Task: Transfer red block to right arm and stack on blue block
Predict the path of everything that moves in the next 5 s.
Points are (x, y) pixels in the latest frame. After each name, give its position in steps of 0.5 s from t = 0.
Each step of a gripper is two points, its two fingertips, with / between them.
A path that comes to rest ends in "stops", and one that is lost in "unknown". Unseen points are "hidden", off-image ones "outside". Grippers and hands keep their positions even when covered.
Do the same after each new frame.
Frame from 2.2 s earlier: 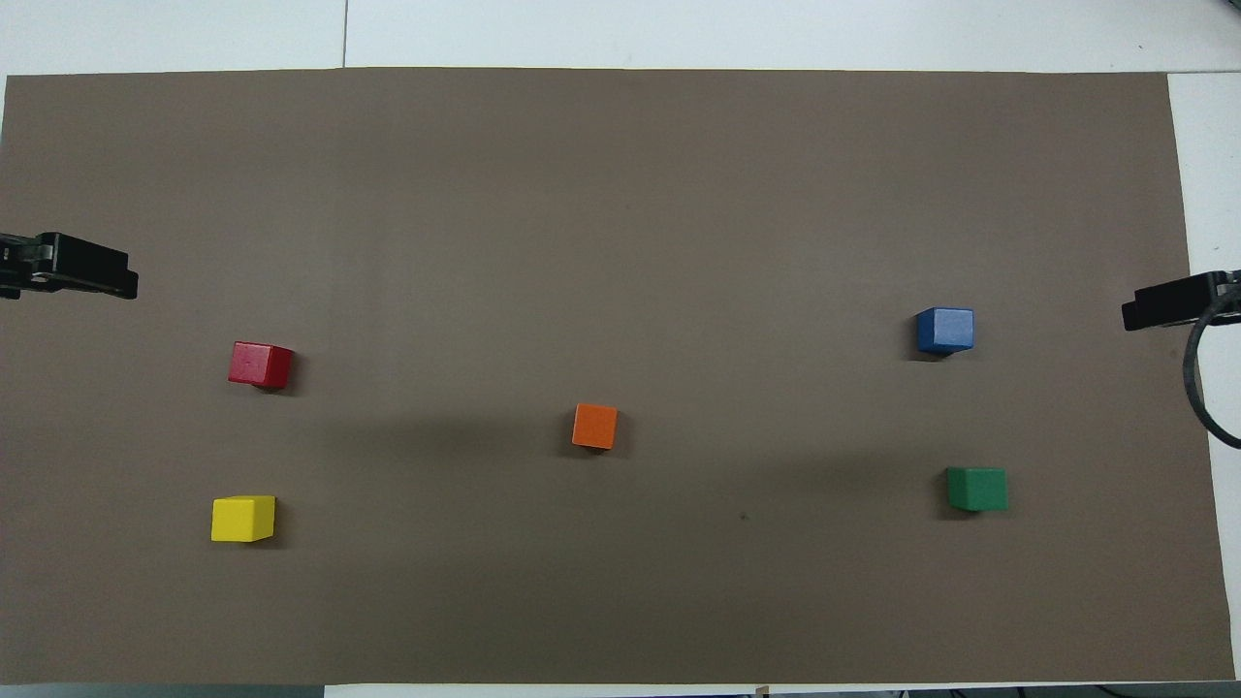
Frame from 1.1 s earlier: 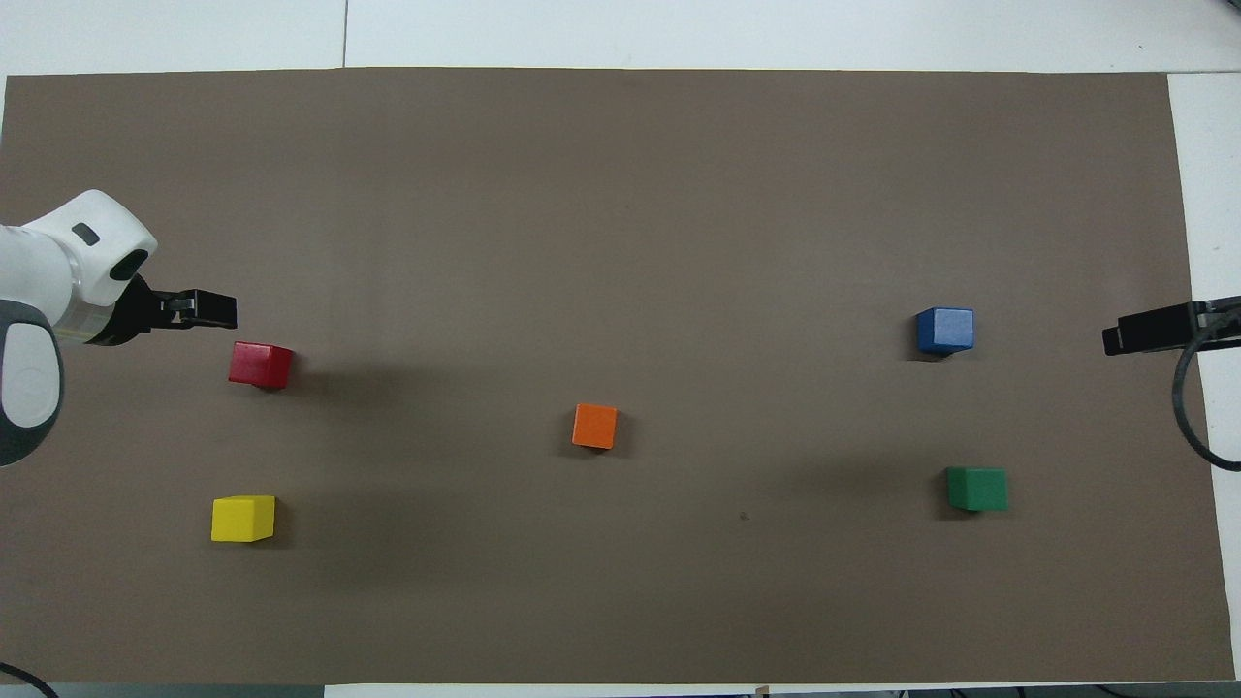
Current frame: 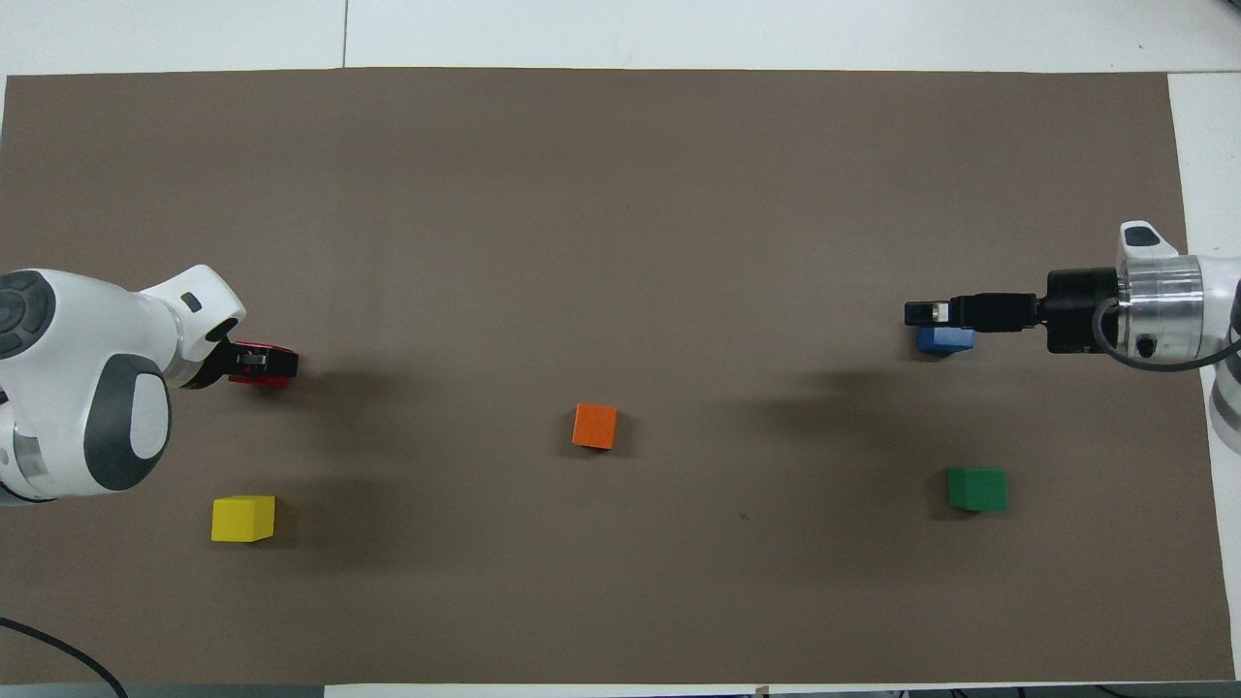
red block: (260, 364) (257, 361) (257, 356) (342, 365) (456, 353) (567, 346) (642, 375) (640, 363) (633, 363) (630, 357) (632, 334)
robot's left gripper: (287, 365)/(217, 362) (285, 370)/(242, 367) (280, 348)/(238, 358) (362, 335)/(324, 375) (458, 335)/(440, 396) (596, 319)/(594, 385) (648, 342)/(653, 407) (639, 331)/(651, 393) (637, 330)/(650, 392) (544, 294)/(552, 400) (325, 257)/(289, 350)
robot's right gripper: (919, 318)/(905, 315) (850, 312)/(863, 308) (752, 324)/(791, 313) (683, 339)/(753, 324) (657, 371)/(742, 349) (620, 372)/(709, 344) (601, 370)/(692, 343) (597, 372)/(682, 346) (598, 366)/(650, 350) (599, 360)/(651, 345) (595, 323)/(638, 306)

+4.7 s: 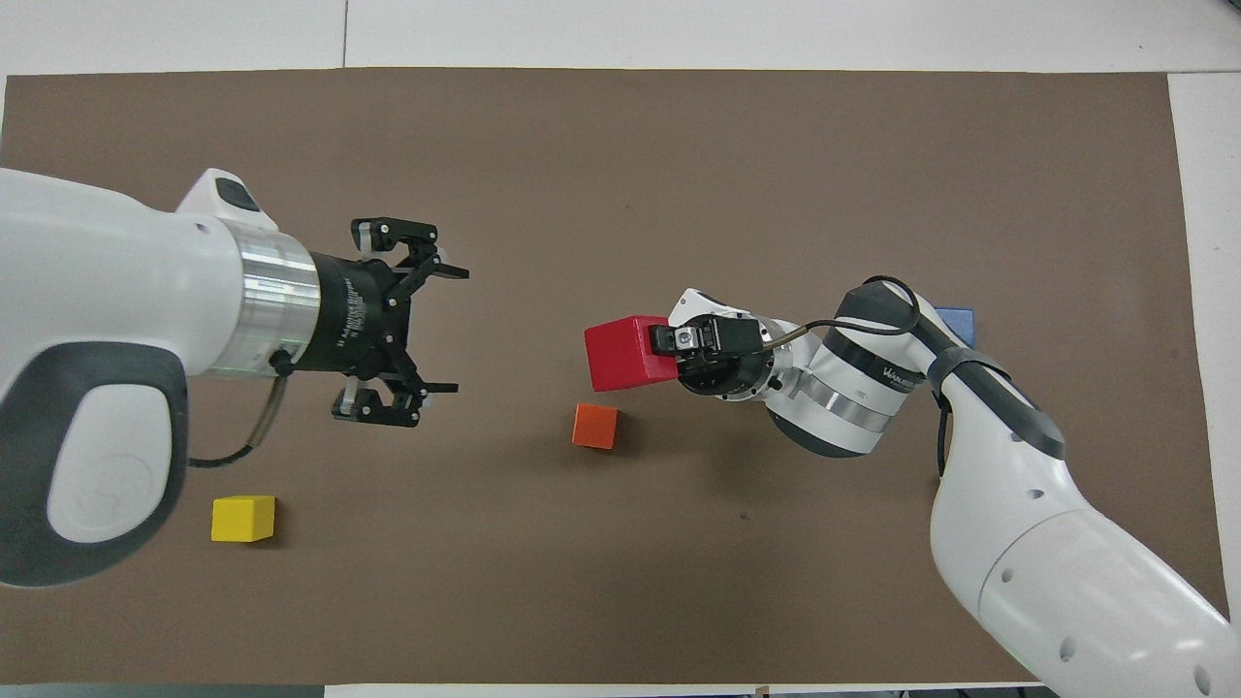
red block: (630, 353) (633, 322) (668, 310) (747, 327) (876, 318) (967, 314) (967, 311) (966, 311) stops
robot's left gripper: (466, 278)/(461, 383) (273, 260)/(217, 336) (160, 264)/(61, 293) (143, 284)/(37, 294) (141, 291)/(33, 298) (142, 273)/(34, 281) (169, 269)/(64, 277) (171, 261)/(68, 269) (160, 261)/(56, 270) stops
robot's right gripper: (598, 354)/(650, 340) (600, 314)/(637, 295) (639, 311)/(647, 291) (739, 330)/(724, 321) (889, 307)/(851, 309) (1001, 305)/(949, 306) (988, 299)/(941, 297) (980, 302)/(935, 302) (991, 306)/(947, 306) (980, 312)/(938, 311) (982, 315)/(932, 315)

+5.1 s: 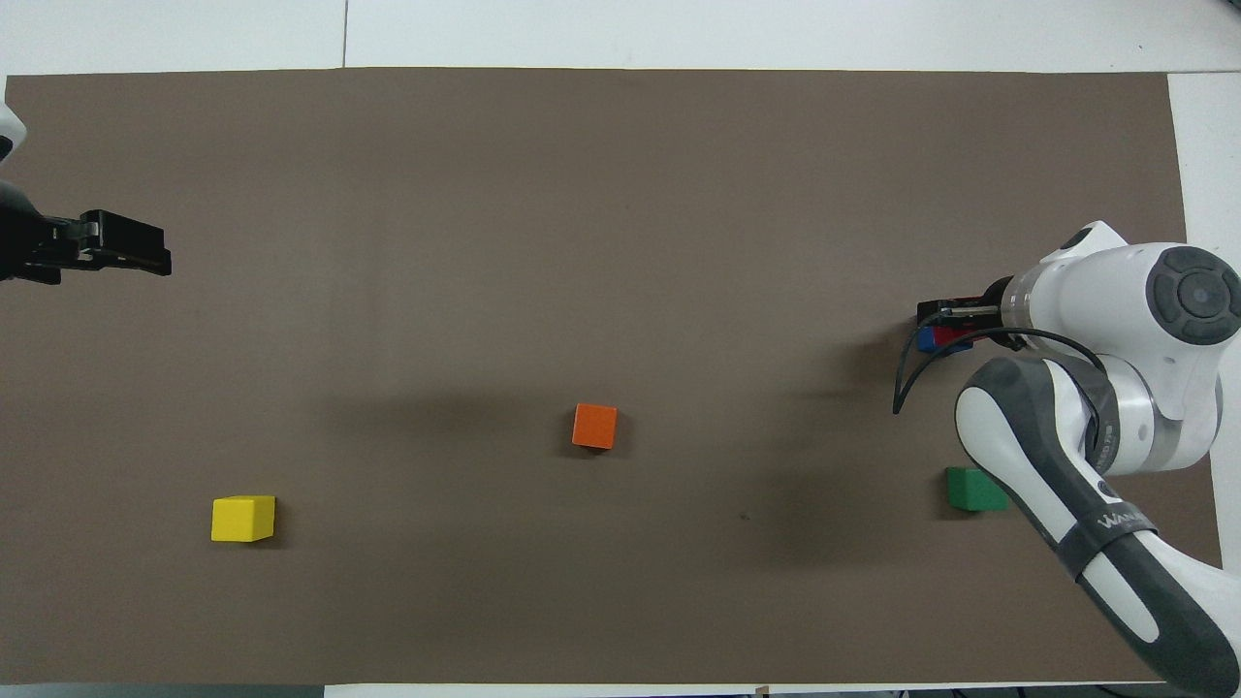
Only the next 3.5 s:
robot's right gripper: (989, 315)/(928, 315) (1007, 303)/(932, 303) (1077, 269)/(988, 276) (1162, 296)/(1058, 307) (1237, 310)/(1126, 319) (1224, 329)/(1118, 335) (1232, 337)/(1127, 341) outside/(1136, 338)

